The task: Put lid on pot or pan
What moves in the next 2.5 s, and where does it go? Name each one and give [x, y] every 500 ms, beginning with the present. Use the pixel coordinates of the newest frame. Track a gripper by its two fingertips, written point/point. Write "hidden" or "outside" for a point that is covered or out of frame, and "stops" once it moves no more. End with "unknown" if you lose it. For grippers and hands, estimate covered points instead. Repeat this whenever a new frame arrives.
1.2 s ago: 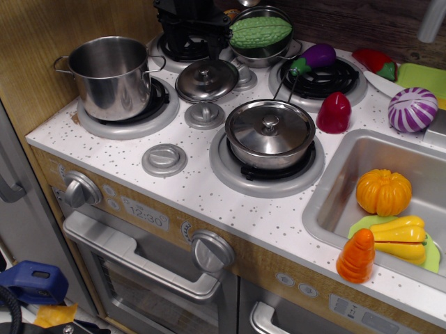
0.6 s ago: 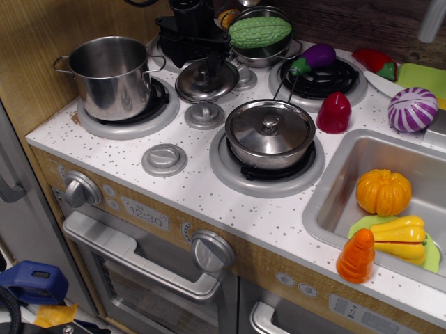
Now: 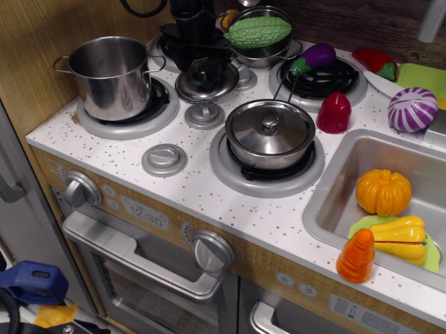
small steel lid: [207, 81] [206, 77] [202, 71] [195, 51] [190, 22] [180, 10]
black gripper: [185, 72]/[215, 79] [192, 71]/[209, 75] [194, 65]/[204, 68] [189, 44]/[199, 46] [184, 15]/[194, 17] outside

